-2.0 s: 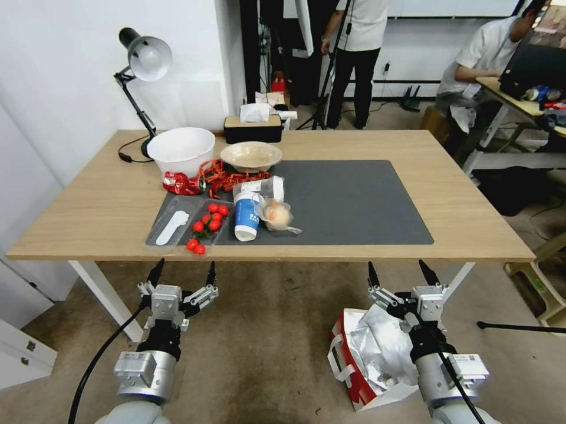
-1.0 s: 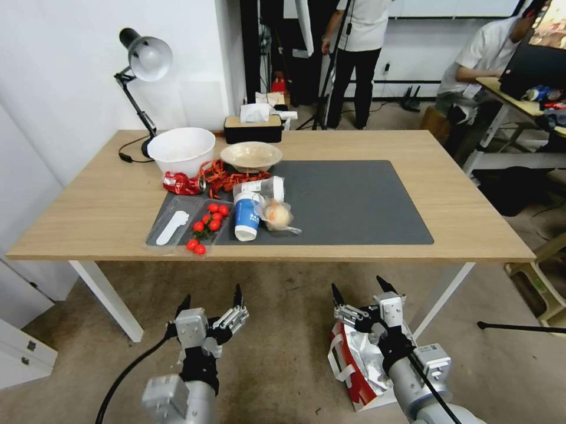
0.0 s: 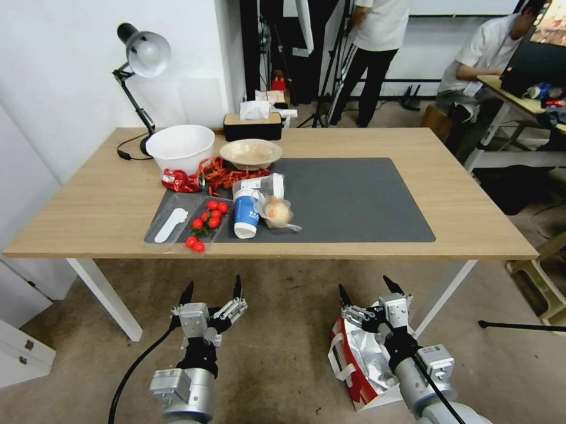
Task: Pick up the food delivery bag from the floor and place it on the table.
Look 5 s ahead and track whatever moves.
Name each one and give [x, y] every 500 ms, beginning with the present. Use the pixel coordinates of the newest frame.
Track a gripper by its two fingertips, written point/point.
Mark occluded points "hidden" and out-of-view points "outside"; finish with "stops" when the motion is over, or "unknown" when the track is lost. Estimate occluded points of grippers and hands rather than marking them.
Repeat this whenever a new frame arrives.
red and white food delivery bag: [378, 356] [379, 353] [381, 351] [384, 349] [386, 347] [388, 345] [390, 343] [392, 341] [394, 339] [396, 337] [399, 334]

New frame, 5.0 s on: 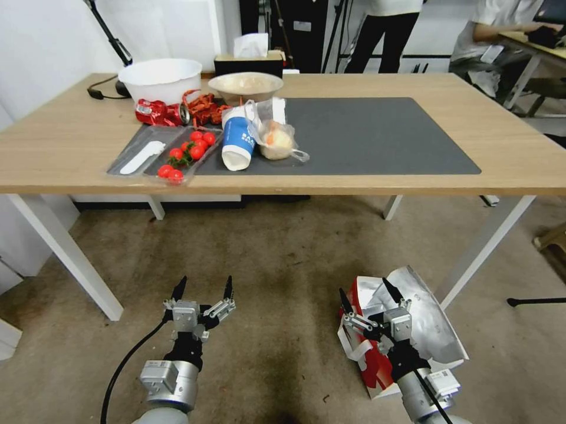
red and white food delivery bag: [399, 334] [402, 331] [404, 329] [407, 326] [409, 323] [412, 321] [415, 318] stops
robot's right gripper: [383, 280]/[341, 290] [384, 280]/[343, 291] [384, 281]/[343, 292] [384, 281]/[343, 292] [385, 282]/[344, 293] [386, 283]/[345, 294] [386, 284]/[345, 295] [384, 285]/[344, 296] [402, 273]/[362, 290] [469, 262]/[429, 276] [491, 273]/[453, 286]

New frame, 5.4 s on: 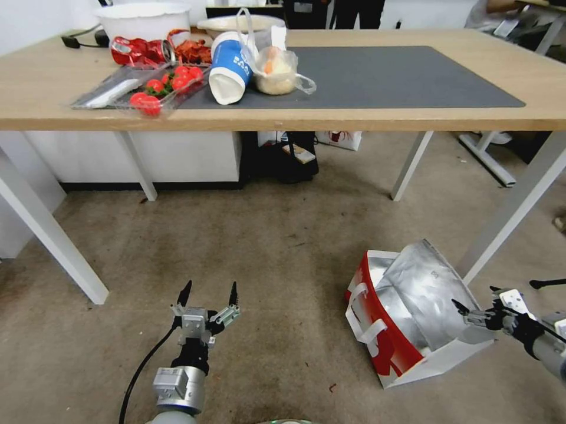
red and white food delivery bag: [416, 317] [417, 317] [417, 316] [416, 316] [406, 313] [396, 331] [375, 342] [341, 344] [327, 349] [328, 352] [331, 353]
robot's left gripper: [193, 281]/[236, 282] [194, 283]/[237, 285] [196, 284]/[238, 285] [192, 281]/[235, 281] [188, 276]/[232, 276] [186, 271]/[231, 271] [180, 270]/[226, 269] [174, 270]/[221, 267] [168, 270]/[214, 264] [164, 268]/[211, 262] [162, 268]/[209, 260]
robot's right gripper: [490, 290]/[452, 302] [485, 301]/[448, 313] [482, 307]/[451, 317] [469, 308]/[458, 312] [447, 303]/[447, 303] [415, 279]/[415, 279] [388, 267]/[388, 267] [367, 261]/[367, 261] [353, 270]/[353, 270] stops

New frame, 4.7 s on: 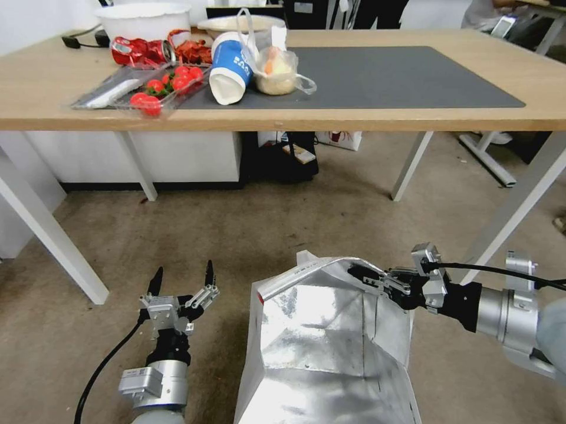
robot's right gripper: [352, 272]/[352, 272] [350, 274]/[350, 274] [349, 276]/[349, 276] [347, 278]/[347, 278] stops

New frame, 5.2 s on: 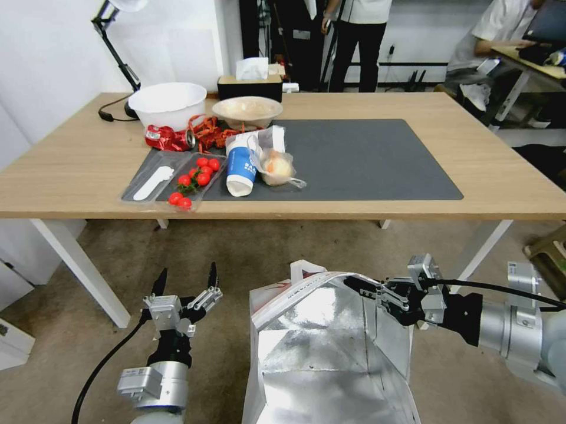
red and white food delivery bag: [330, 358] [330, 358] [330, 358] [330, 358] [331, 358] [331, 358] [332, 358] [333, 357] [336, 353] [340, 342] [344, 321]
robot's right gripper: [348, 283]/[348, 283] [347, 282]/[347, 283] [348, 282]/[347, 282] [348, 282]/[348, 282] [348, 282]/[348, 282] [348, 282]/[348, 282] [348, 282]/[348, 282] [348, 283]/[348, 283] [350, 281]/[350, 281] [362, 258]/[362, 258] [371, 240]/[371, 240]

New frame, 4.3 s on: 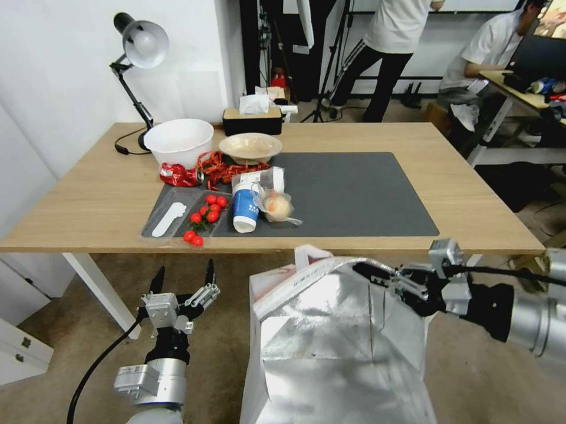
red and white food delivery bag: [338, 351] [343, 329] [347, 308] [352, 287] [360, 241] [368, 194] [385, 172] [399, 155] [405, 155] [407, 153] [411, 148]
robot's left gripper: [166, 267]/[212, 260] [165, 266]/[211, 259] [161, 265]/[207, 258] [161, 266]/[208, 259] [162, 268]/[209, 260] [159, 270]/[206, 263] [159, 271]/[206, 264] [163, 270]/[210, 264] [166, 271]/[213, 266] [171, 273]/[218, 268] [174, 273]/[220, 269]
robot's right gripper: [359, 264]/[359, 264] [368, 251]/[368, 251] [374, 226]/[374, 226] [389, 181]/[388, 181] [419, 131]/[419, 131] [422, 110]/[422, 110] [445, 86]/[445, 86] [463, 88]/[463, 88] [473, 105]/[473, 105] [482, 109]/[482, 109] [477, 104]/[477, 104]

